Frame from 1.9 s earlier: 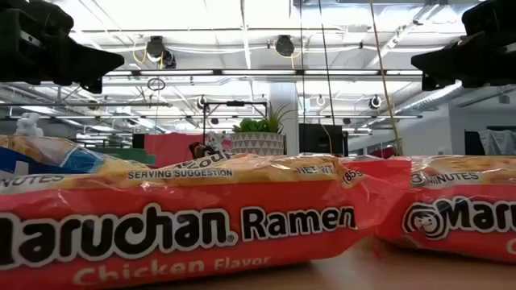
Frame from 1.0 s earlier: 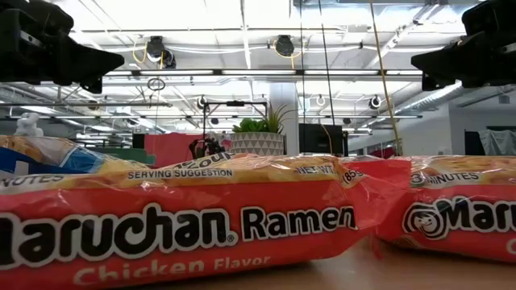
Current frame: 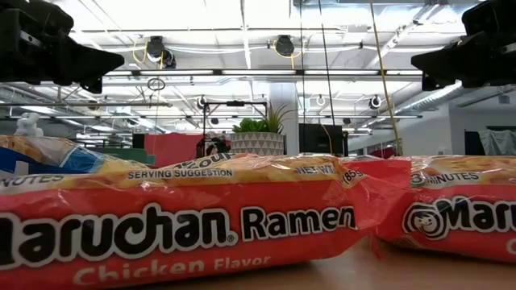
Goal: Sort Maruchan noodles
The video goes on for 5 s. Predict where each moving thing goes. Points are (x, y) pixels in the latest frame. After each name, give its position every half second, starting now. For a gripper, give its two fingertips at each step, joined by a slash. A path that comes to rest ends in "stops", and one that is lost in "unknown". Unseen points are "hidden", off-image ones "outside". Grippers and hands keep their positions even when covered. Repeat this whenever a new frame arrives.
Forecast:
robot's left gripper: (124, 62)/(122, 60) (124, 61)/(122, 60) (124, 62)/(122, 60) (124, 61)/(122, 60) (124, 62)/(122, 60) (124, 62)/(122, 60) (124, 62)/(122, 60) (124, 62)/(122, 60) (124, 60)/(122, 59) (124, 47)/(123, 46) (125, 64)/(124, 63)
robot's right gripper: (415, 69)/(415, 69) (415, 69)/(415, 69) (415, 69)/(415, 69) (415, 69)/(415, 69) (415, 69)/(415, 69) (415, 69)/(415, 69) (415, 69)/(415, 69) (415, 69)/(415, 69) (401, 68)/(401, 68) (370, 76)/(370, 76) (365, 109)/(369, 110)

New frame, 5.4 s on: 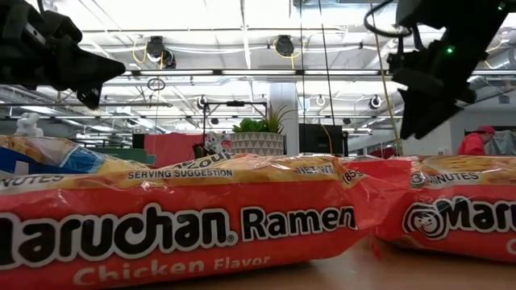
blue ramen packet: hidden hidden hidden hidden hidden (355, 172) (335, 142) (317, 99) (305, 57) (300, 28) (301, 19)
robot's left gripper: (125, 70)/(123, 69) (126, 71)/(125, 69) (128, 69)/(127, 67) (128, 69)/(127, 68) (128, 69)/(127, 68) (128, 69)/(127, 68) (128, 71)/(127, 69) (124, 58)/(123, 56) (115, 39)/(113, 37) (132, 35)/(119, 23) (166, 14)/(151, 5)
robot's right gripper: (403, 133)/(418, 132) (421, 161)/(440, 158) (415, 186)/(430, 183) (408, 189)/(420, 186) (404, 185)/(404, 185) (375, 157)/(376, 157) (346, 105)/(346, 105) (330, 58)/(330, 58) (323, 14)/(323, 14) outside outside

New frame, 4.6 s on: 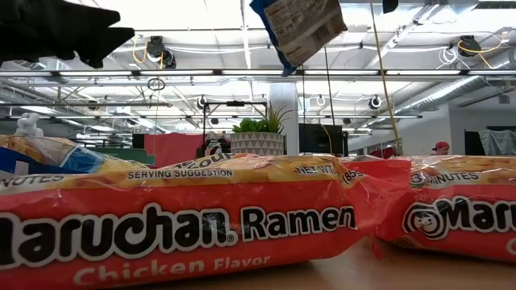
blue ramen packet: (299, 23) (302, 18) (306, 13) (311, 11) (316, 10) (322, 9) (326, 13) (330, 5) (333, 2) (337, 0) (345, 0)
robot's left gripper: (135, 30)/(120, 16) (177, 15)/(162, 5) (221, 29)/(222, 27) (259, 8)/outside outside outside outside outside outside outside outside
robot's right gripper: outside outside outside outside outside outside outside outside outside outside outside/(352, 10)

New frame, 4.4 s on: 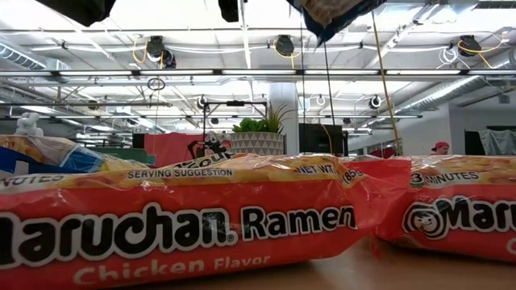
blue ramen packet: (335, 0) (343, 0) (352, 0) (360, 0) hidden hidden hidden hidden hidden hidden hidden
robot's left gripper: outside outside outside outside (240, 4)/outside (231, 31)/outside (232, 30)/outside (236, 23)/outside (237, 28)/outside (234, 44)/(236, 19) (237, 48)/(239, 28)
robot's right gripper: outside outside/(352, 13) outside/(354, 7) outside outside outside outside outside outside outside outside

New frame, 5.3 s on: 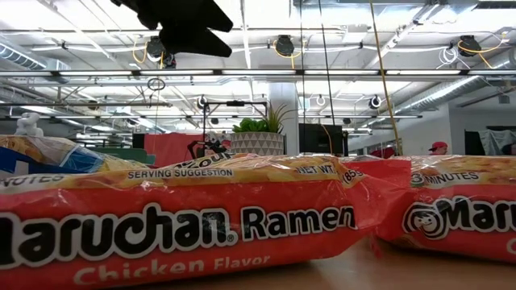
maroon and yellow ramen packet: hidden hidden hidden hidden hidden hidden hidden hidden (335, 137) (303, 92) (283, 68)
robot's left gripper: (230, 54)/(229, 31) (212, 67)/(207, 44) (209, 71)/(204, 50) (200, 81)/(195, 63) (185, 86)/(175, 65) (188, 84)/(177, 65) (197, 86)/(189, 72) (199, 88)/(193, 74) (200, 89)/(195, 74) (225, 82)/(237, 63) (251, 59)/(271, 35)
robot's right gripper: outside outside (309, 16)/(313, 28) (308, 109)/(317, 114) (303, 150)/(317, 155) (314, 165)/(332, 166) (325, 183)/(339, 182) (347, 181)/(347, 181) (299, 102)/(299, 102) (278, 27)/(278, 27) (280, 10)/(280, 10)

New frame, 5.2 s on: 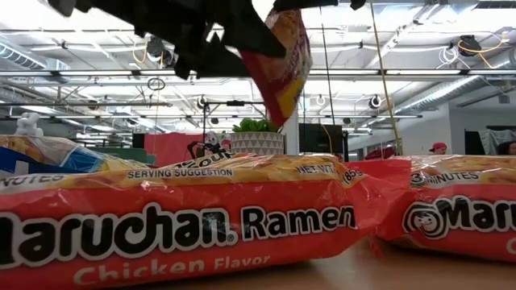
maroon and yellow ramen packet: (278, 64) (268, 68) (265, 68) (264, 52) (226, 0) hidden hidden hidden hidden hidden hidden
robot's left gripper: (258, 72)/(282, 55) (249, 60)/(276, 50) (259, 52)/(273, 48) (264, 34)/(274, 30) outside outside outside outside outside outside outside
robot's right gripper: (276, 5)/(276, 5) (270, 8)/(270, 8) (268, 10)/(269, 10) outside outside outside outside outside outside outside outside

